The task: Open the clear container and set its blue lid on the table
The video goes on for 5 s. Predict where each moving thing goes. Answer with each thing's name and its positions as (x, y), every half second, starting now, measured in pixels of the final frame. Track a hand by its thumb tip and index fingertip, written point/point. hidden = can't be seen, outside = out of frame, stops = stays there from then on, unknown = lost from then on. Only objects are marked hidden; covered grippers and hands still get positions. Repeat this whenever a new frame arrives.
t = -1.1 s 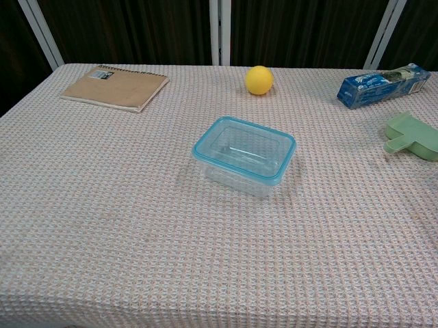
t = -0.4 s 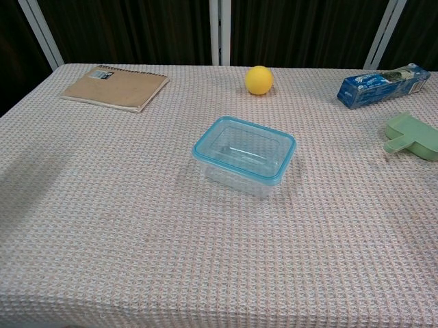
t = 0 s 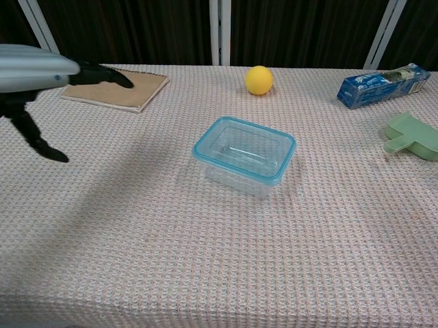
blue plastic lid: (244, 148) (244, 148) (249, 144) (248, 149) (246, 149) (243, 145) (239, 141) stops
clear plastic container: (243, 159) (243, 159) (247, 155) (246, 159) (245, 159) (243, 154) (239, 150) stops
left robot hand: (67, 161)/(132, 86) (171, 173)/(232, 117) (203, 170)/(257, 121) (210, 172)/(261, 124) (216, 172)/(260, 124) (221, 169)/(255, 121) (218, 167)/(248, 116) stops
right robot hand: outside outside outside outside outside (300, 197)/(259, 139) (283, 182)/(248, 133) (278, 179)/(246, 140) (274, 178)/(244, 143) (270, 174)/(241, 140) (269, 171)/(241, 136)

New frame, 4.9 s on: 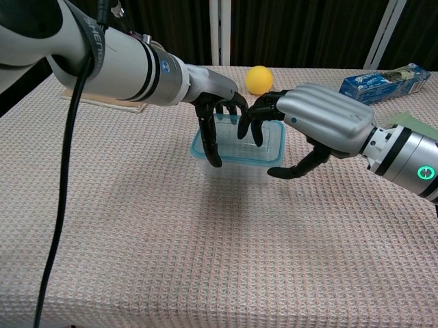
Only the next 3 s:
blue plastic lid: (238, 140) (239, 138) (242, 141) (245, 135) (259, 117) (301, 111) (326, 132)
clear plastic container: (238, 149) (239, 149) (242, 153) (244, 158) stops
left robot hand: (219, 166)/(246, 116) (220, 167)/(246, 116) (220, 172)/(250, 119) (216, 170)/(249, 116) (191, 154)/(226, 98) (123, 121)/(149, 61) (56, 104)/(75, 35)
right robot hand: (269, 172)/(240, 137) (271, 164)/(244, 130) (272, 158)/(255, 131) (268, 149)/(270, 134) (277, 132)/(296, 128) (320, 126)/(323, 106) (348, 156)/(309, 90)

